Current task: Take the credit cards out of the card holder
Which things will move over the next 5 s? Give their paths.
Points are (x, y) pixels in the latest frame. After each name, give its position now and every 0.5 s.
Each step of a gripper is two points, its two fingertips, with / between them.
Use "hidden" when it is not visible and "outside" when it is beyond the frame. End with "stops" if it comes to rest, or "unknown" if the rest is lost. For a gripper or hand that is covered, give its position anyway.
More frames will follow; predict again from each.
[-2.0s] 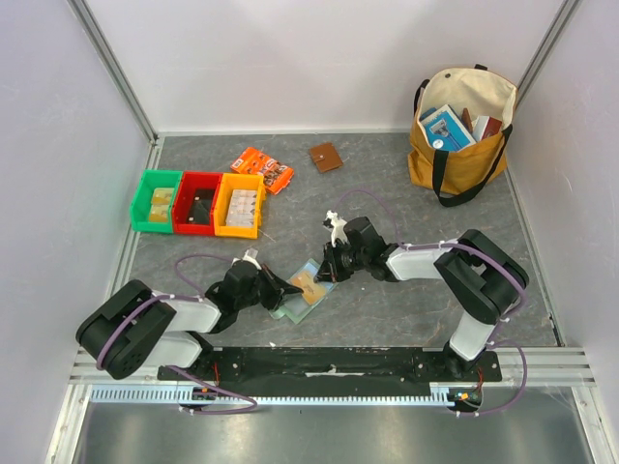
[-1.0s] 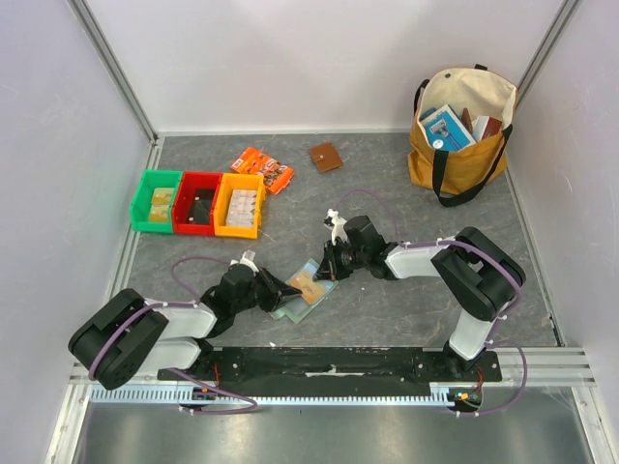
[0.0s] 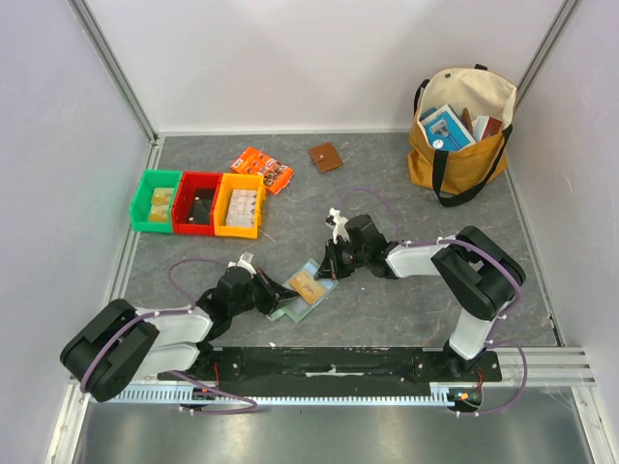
green card holder: (304, 292) (310, 286) (315, 281) (319, 275) (320, 274) (317, 275) stops
gold credit card: (308, 287) (313, 281) (319, 276) (324, 271) (325, 271) (323, 273) (321, 275) stops
robot's left gripper: (298, 294)/(298, 294) (295, 299)/(295, 299) (313, 266)/(313, 266) (306, 264)/(312, 261) (308, 275)/(308, 275) (303, 263)/(310, 260) (307, 264)/(314, 261) (309, 267)/(316, 264) (310, 269)/(317, 266) (311, 273)/(317, 269) (310, 275)/(315, 272)
robot's right gripper: (317, 276)/(317, 276) (319, 276)/(319, 276) (338, 264)/(339, 264) (337, 255)/(345, 254) (344, 271)/(346, 270) (337, 265)/(340, 265) (329, 271)/(330, 271) stops

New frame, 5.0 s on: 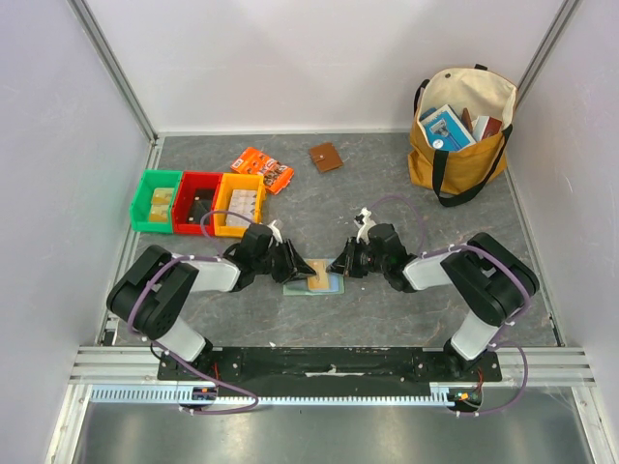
gold credit card: (318, 276) (315, 275) (316, 274) (317, 275) (318, 277) (316, 280) (315, 283) (312, 284) stops
robot's left gripper: (310, 276)/(315, 273) (307, 275)/(311, 272) (309, 273)/(311, 272) (314, 279)/(315, 277) (313, 278)/(313, 278) (308, 285)/(308, 285) (306, 288)/(306, 288) stops
robot's right gripper: (328, 270)/(328, 270) (326, 270)/(326, 270) (325, 270)/(326, 270) (326, 268)/(326, 268) (326, 267)/(326, 267) (325, 267)/(325, 267) (324, 272)/(326, 272) (321, 274)/(323, 274) (326, 266)/(327, 266) (315, 271)/(317, 271) (314, 274)/(315, 274)

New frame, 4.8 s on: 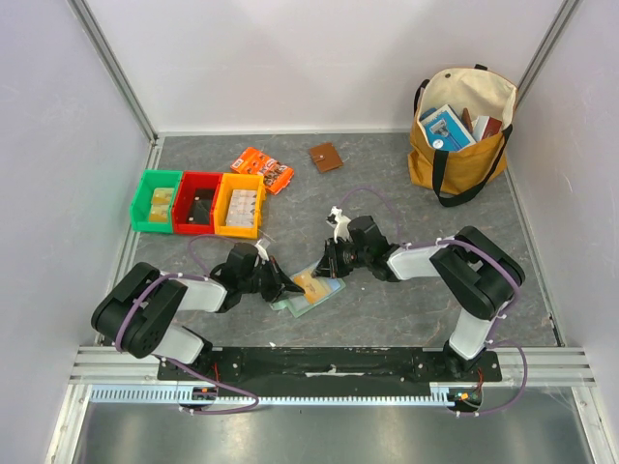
gold credit card: (310, 286) (310, 287) (309, 288) (307, 288) (303, 290) (292, 287) (253, 248) (196, 206) (155, 193) (147, 189) (159, 195)
robot's left gripper: (303, 291)/(303, 291) (302, 292)/(302, 292) (299, 296)/(300, 295) (299, 294)/(302, 291) (298, 293)/(298, 293) (286, 289)/(286, 289) (260, 248)/(260, 248) (180, 209)/(180, 209) (147, 195)/(147, 195) (145, 190)/(145, 190) (161, 190)/(161, 190)
robot's right gripper: (314, 275)/(314, 275) (315, 274)/(315, 274) (315, 274)/(315, 274) (315, 274)/(315, 274) (316, 274)/(316, 274) (318, 270)/(318, 270) (325, 256)/(333, 254) (337, 248)/(359, 240) (342, 250)/(366, 240) stops

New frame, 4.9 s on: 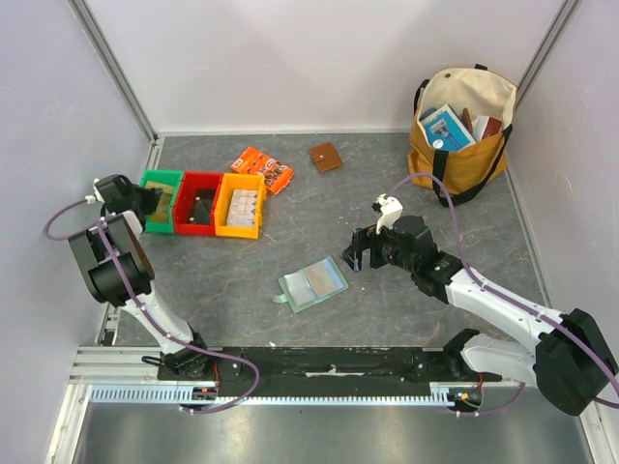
robot's left gripper: (160, 190)/(160, 190) (163, 207)/(166, 193) (220, 203)/(229, 195) (286, 273)/(292, 271) (301, 286)/(302, 286) (304, 290)/(304, 290) (308, 288)/(308, 288) (302, 287)/(302, 287) (314, 279)/(316, 279) (309, 287)/(310, 287) (310, 287)/(311, 287)
robot's right gripper: (341, 254)/(365, 244) (341, 255)/(365, 245) (340, 267)/(361, 257) (329, 277)/(346, 270) (329, 280)/(339, 276) (328, 282)/(334, 280) (326, 281)/(331, 279) (332, 279)/(341, 276) (330, 278)/(336, 276) (328, 281)/(333, 279) (328, 279)/(329, 279)

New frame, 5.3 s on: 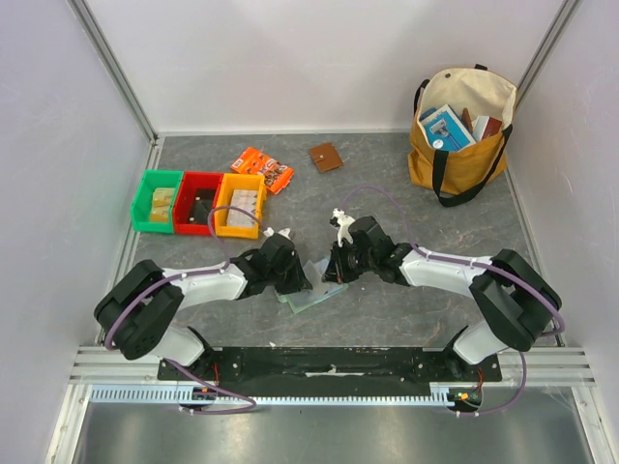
green card holder: (313, 284) (293, 300) (291, 301) (297, 298) (306, 285) (315, 272) stops
robot's left gripper: (309, 287)/(310, 287) (286, 282)/(290, 280) (270, 297)/(275, 295) (283, 301)/(287, 299) (306, 280)/(309, 279) (308, 260)/(312, 259) (286, 283)/(291, 282) (289, 283)/(292, 282) (294, 284)/(297, 283) stops
robot's right gripper: (323, 279)/(323, 279) (301, 284)/(302, 284) (295, 301)/(300, 296) (306, 286)/(318, 278) (323, 274)/(334, 269) (336, 266)/(348, 261) (335, 269)/(345, 265) (338, 268)/(339, 268) (329, 272)/(329, 272) (325, 270)/(344, 261) (326, 275)/(346, 265)

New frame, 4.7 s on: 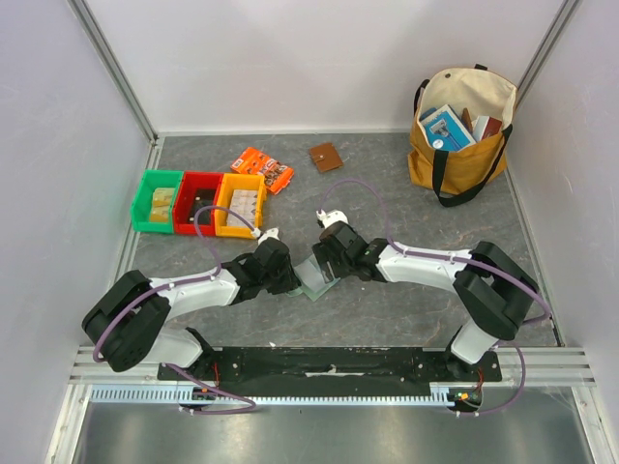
robot's left gripper: (296, 284)/(299, 283) (296, 284)/(299, 283) (296, 284)/(299, 283) (295, 287)/(298, 286) (282, 281)/(286, 279) (311, 268)/(311, 268) (301, 272)/(301, 272) (302, 252)/(304, 251) (311, 268)/(317, 264) (314, 271)/(320, 266) (319, 271)/(324, 267)
robot's right gripper: (326, 271)/(348, 261) (328, 274)/(342, 267) (324, 278)/(335, 272) (307, 290)/(316, 282) (313, 281)/(320, 274) (319, 276)/(321, 275) (323, 289)/(324, 289) (332, 247)/(335, 247) (336, 253)/(339, 252) (338, 258)/(340, 257) (337, 262)/(339, 261)

